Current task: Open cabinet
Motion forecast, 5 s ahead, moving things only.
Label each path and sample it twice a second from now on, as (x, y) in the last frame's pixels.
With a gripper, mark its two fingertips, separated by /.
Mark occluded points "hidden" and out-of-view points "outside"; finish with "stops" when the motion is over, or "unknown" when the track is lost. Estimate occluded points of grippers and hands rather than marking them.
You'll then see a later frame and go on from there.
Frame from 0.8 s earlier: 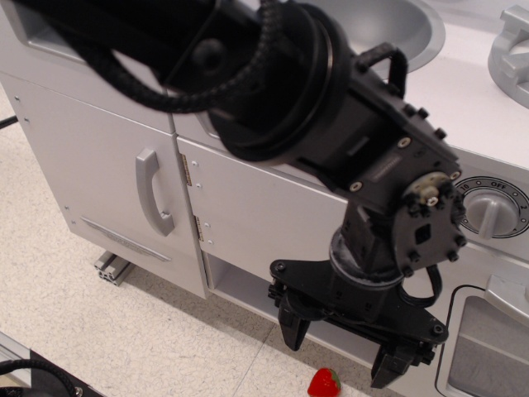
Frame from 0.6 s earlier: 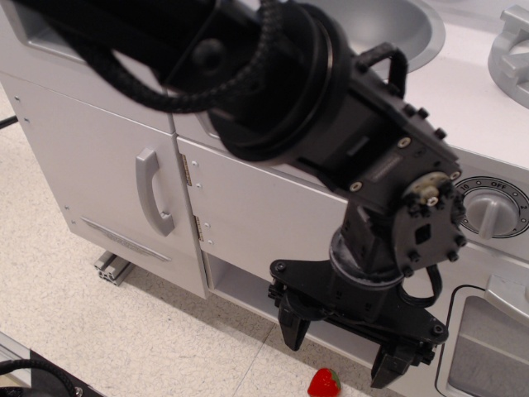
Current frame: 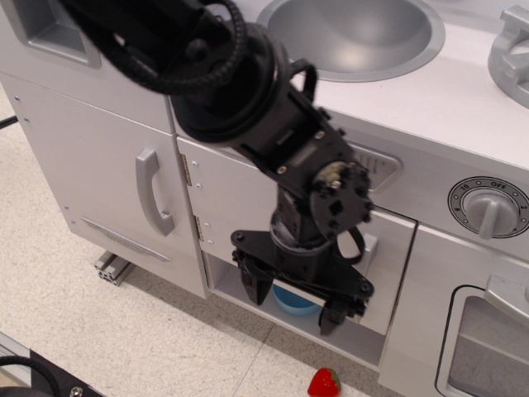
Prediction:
white cabinet door with gray handle: (293, 237) (293, 237) (293, 237) (293, 237) (291, 241) (284, 250) (278, 260) (278, 260) (274, 263) (233, 280) (197, 293)
black robot gripper: (257, 304)/(325, 333) (283, 271)/(343, 296) (321, 274)/(381, 299) (335, 279)/(372, 294) (331, 280)/(362, 293) (300, 273)/(349, 296) (269, 267)/(336, 299) (314, 232)/(381, 258) (329, 242)/(391, 268) (268, 276)/(328, 304) (214, 296)/(275, 324)

